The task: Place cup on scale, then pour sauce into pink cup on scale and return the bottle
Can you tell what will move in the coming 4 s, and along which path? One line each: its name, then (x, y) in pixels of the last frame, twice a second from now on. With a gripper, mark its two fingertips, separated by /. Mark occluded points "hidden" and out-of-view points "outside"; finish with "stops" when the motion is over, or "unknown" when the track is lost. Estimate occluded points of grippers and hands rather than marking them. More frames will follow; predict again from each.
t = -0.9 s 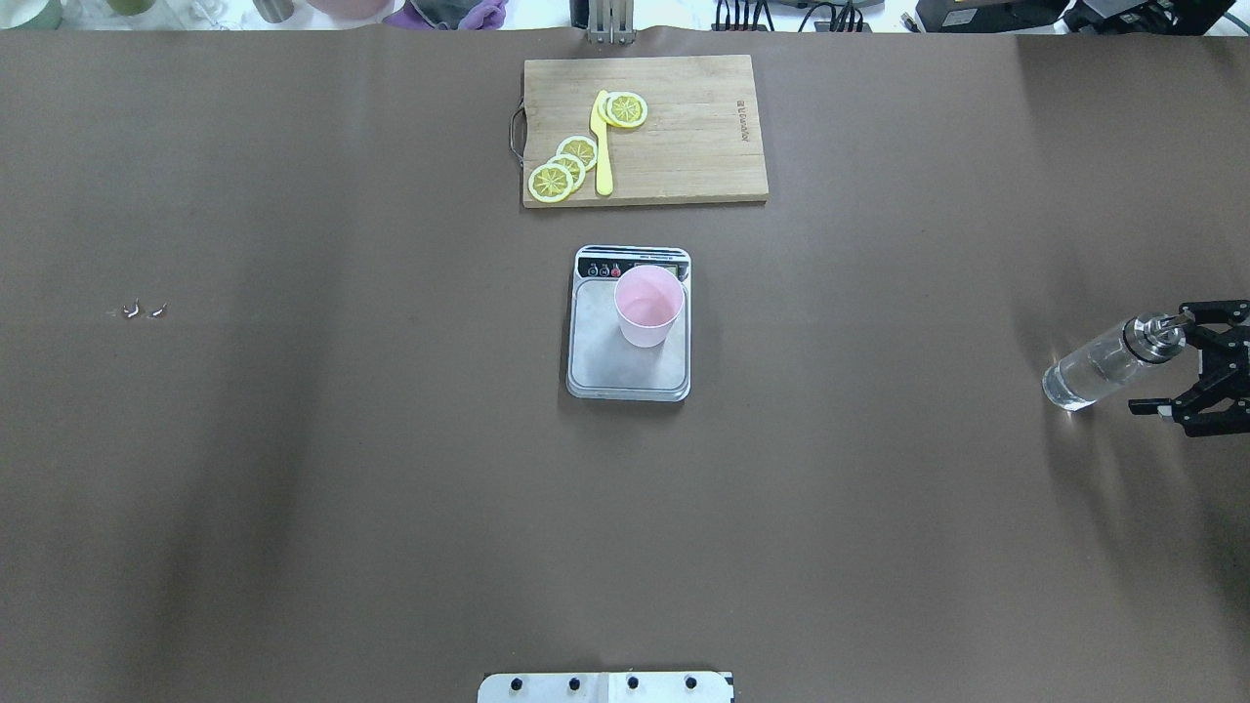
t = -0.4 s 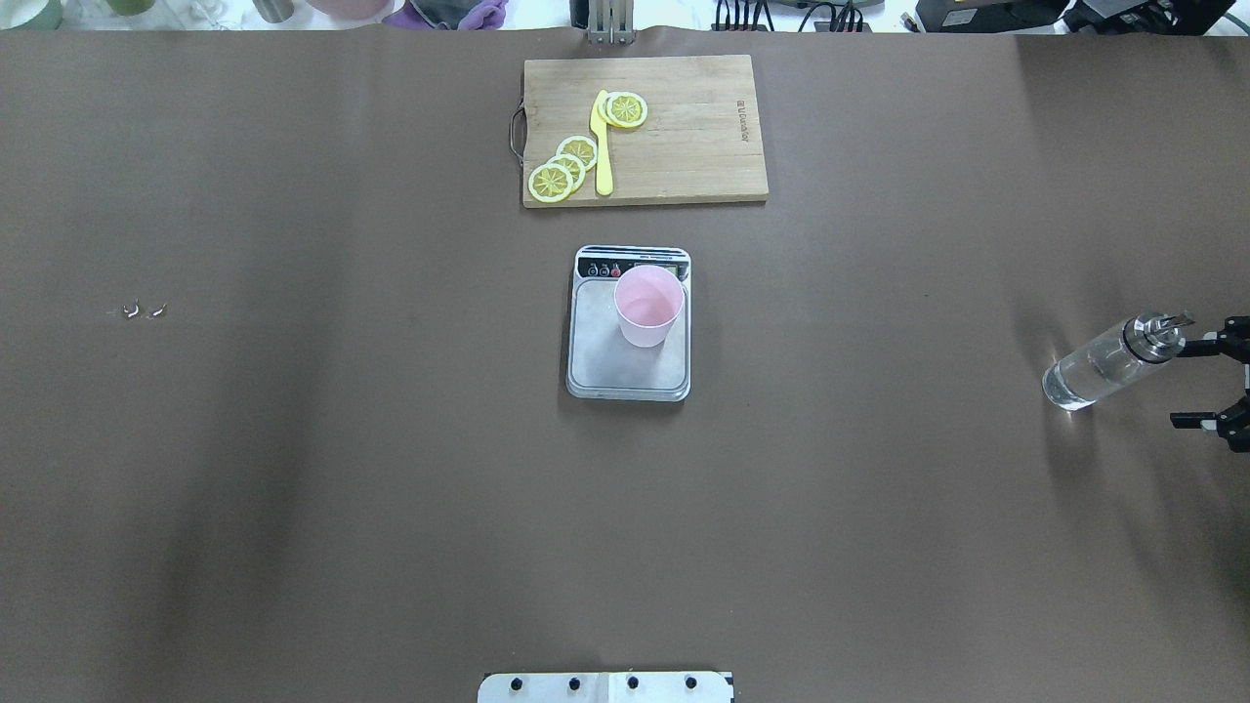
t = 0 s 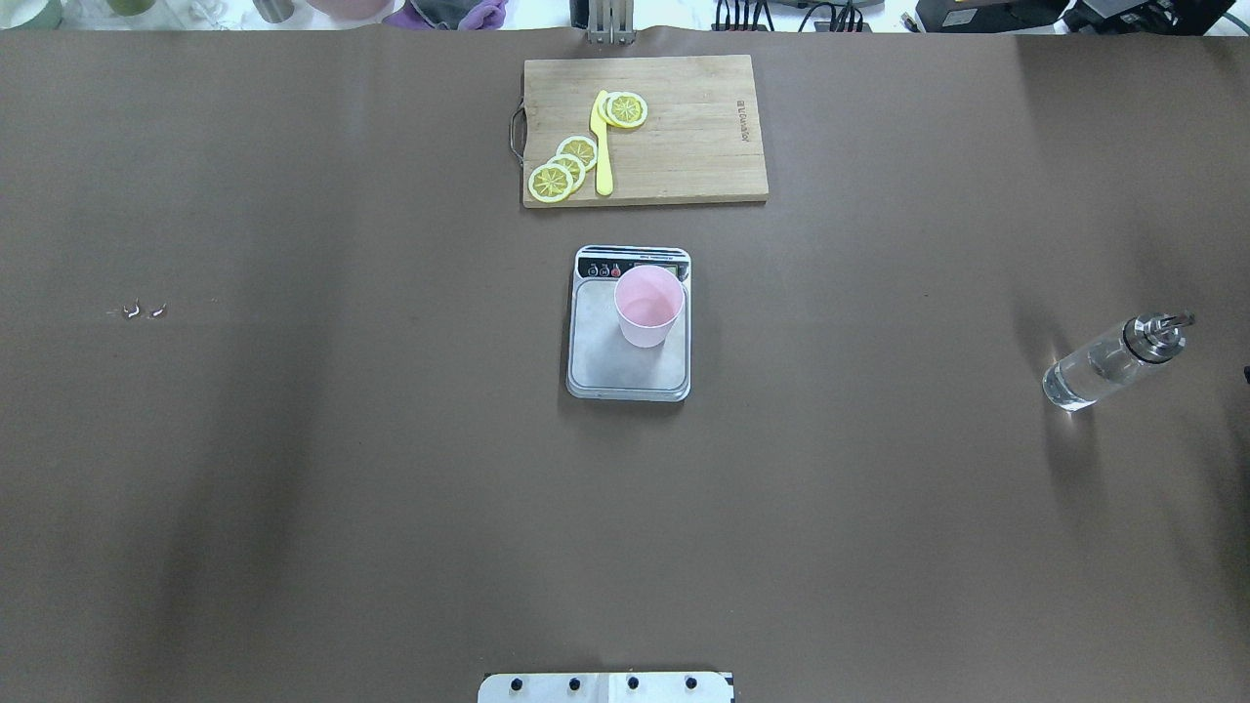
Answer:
robot's right gripper: (1239, 378)/(1246, 321) outside outside outside outside outside outside outside outside

